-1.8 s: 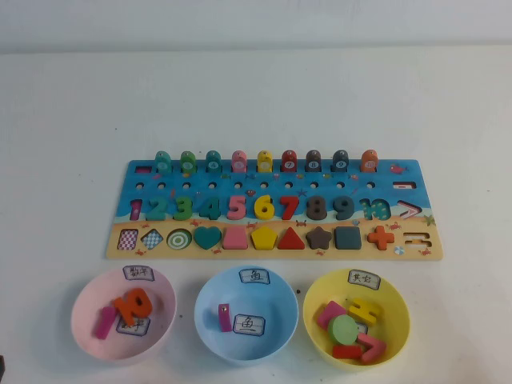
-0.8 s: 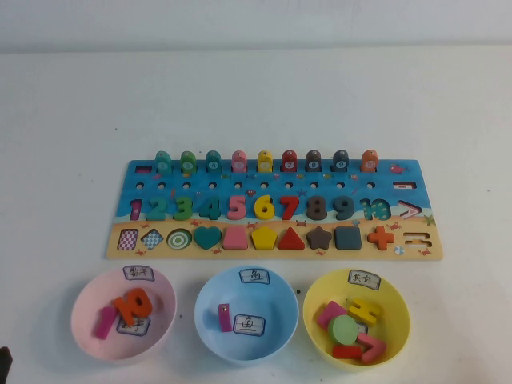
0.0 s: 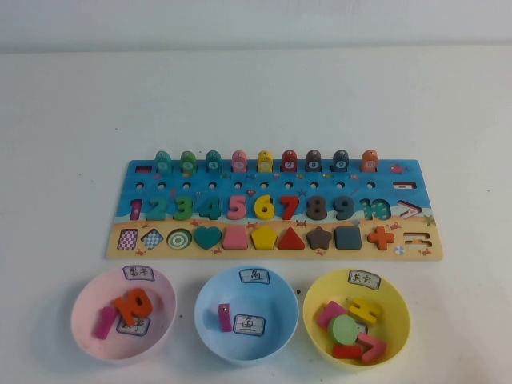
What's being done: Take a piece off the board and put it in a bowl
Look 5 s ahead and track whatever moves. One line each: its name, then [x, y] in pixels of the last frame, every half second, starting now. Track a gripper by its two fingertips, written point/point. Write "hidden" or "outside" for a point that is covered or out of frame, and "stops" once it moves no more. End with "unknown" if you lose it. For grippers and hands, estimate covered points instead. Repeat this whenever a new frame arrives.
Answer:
robot's left gripper: outside [21, 279]/[21, 279] [73, 211]/[73, 211] [118, 200]/[118, 200] [148, 201]/[150, 202] [142, 199]/[166, 200] [136, 203]/[160, 205] [140, 212]/[163, 214] [147, 211]/[171, 212] [146, 213]/[169, 214] [149, 200]/[172, 200]

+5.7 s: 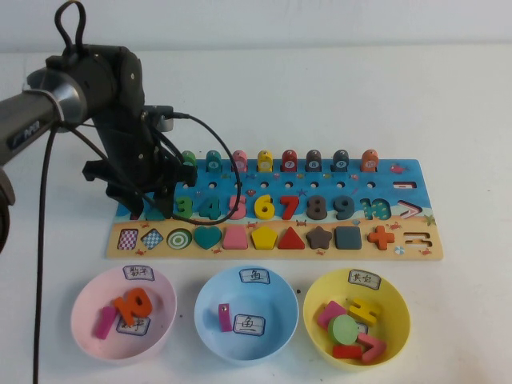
teal number 2 piece: [157, 209] [157, 209] [155, 209] [153, 200] [130, 198] [121, 252] [118, 315] [127, 324] [134, 322] [134, 321] hidden
robot's left gripper: [143, 211]/[166, 213] [144, 214]/[167, 216] [147, 216]/[162, 217] [147, 211]/[162, 212] [129, 184]/[145, 186] [100, 259]/[118, 264] [99, 347]/[117, 352] [116, 335]/[133, 340] [121, 335]/[138, 340] [120, 337]/[138, 342] [111, 333]/[144, 341]

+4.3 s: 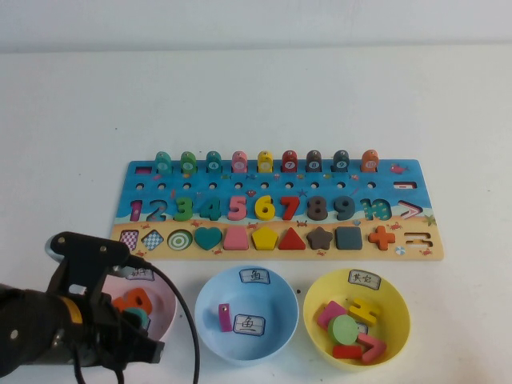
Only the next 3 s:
teal number 2 piece: [134, 321] hidden hidden [132, 338] stops
robot's left gripper: [121, 336]/[138, 340] [115, 334]/[144, 342] [105, 312]/[123, 316] [50, 293]/[51, 293] [15, 319]/[15, 320] outside outside

